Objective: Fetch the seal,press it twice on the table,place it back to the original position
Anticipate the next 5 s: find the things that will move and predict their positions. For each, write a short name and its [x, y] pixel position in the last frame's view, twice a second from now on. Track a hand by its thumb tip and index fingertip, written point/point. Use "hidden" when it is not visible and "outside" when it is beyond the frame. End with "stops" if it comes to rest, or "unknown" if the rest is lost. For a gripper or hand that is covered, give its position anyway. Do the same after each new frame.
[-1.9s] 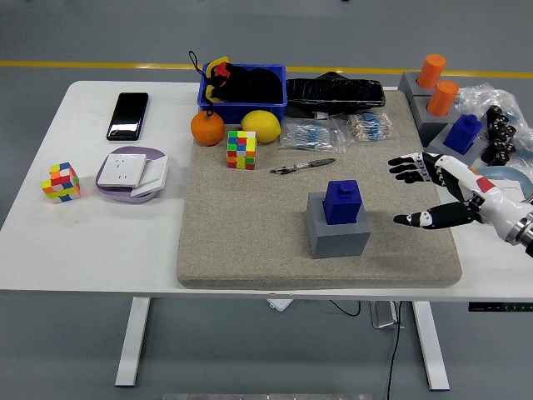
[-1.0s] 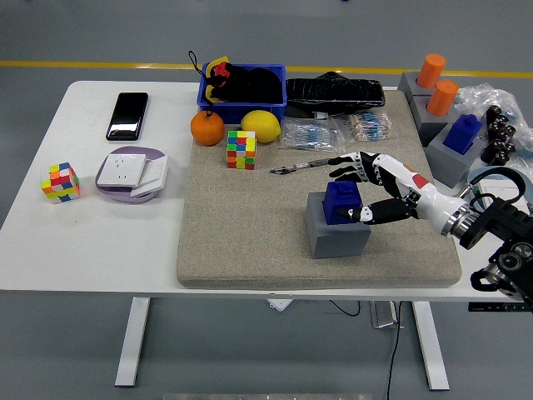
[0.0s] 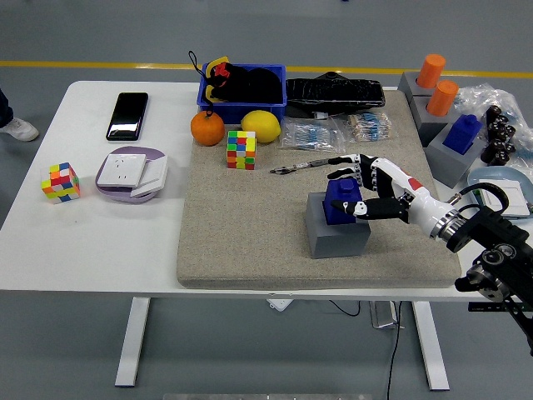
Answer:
blue block seal: [342, 202] [343, 202] [344, 202] [345, 202] [341, 200] [349, 177] [376, 176] [396, 188] [393, 206] [389, 215] [383, 194]
right robot hand: [332, 202]/[329, 162] [333, 211]/[329, 167] [334, 214]/[328, 174] [335, 210]/[332, 180] [332, 207]/[328, 179] [339, 187]/[334, 156] [366, 184]/[364, 156] [385, 193]/[385, 167] [382, 208]/[384, 184] [378, 217]/[379, 194] [373, 198]/[373, 173]

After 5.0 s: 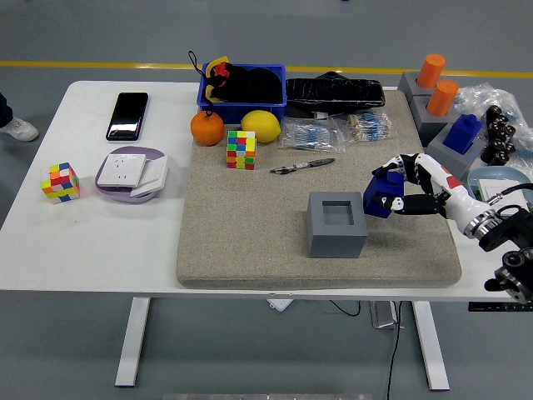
blue block seal: [383, 194] [373, 185] [367, 181] [354, 190] [344, 195] [341, 195] [345, 198] stops
right robot hand: [373, 198]/[373, 173] [361, 191]/[360, 163] [355, 189]/[353, 159] [343, 198]/[339, 167] [332, 203]/[328, 173] [330, 202]/[325, 174] [334, 205]/[329, 177] [335, 209]/[329, 181] [334, 211]/[328, 178] [334, 213]/[326, 172] [329, 215]/[321, 163]

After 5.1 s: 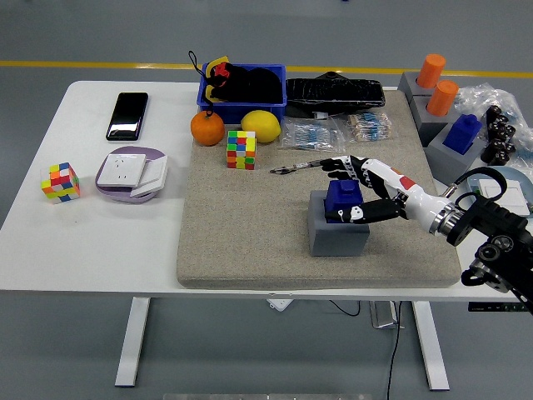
right robot hand: [326, 215]/[321, 162] [344, 179]/[347, 134] [403, 155]/[415, 112] [463, 160]/[473, 133] [497, 182]/[510, 160] [503, 197]/[516, 175] [512, 201]/[525, 179] [522, 203]/[531, 183] outside outside outside

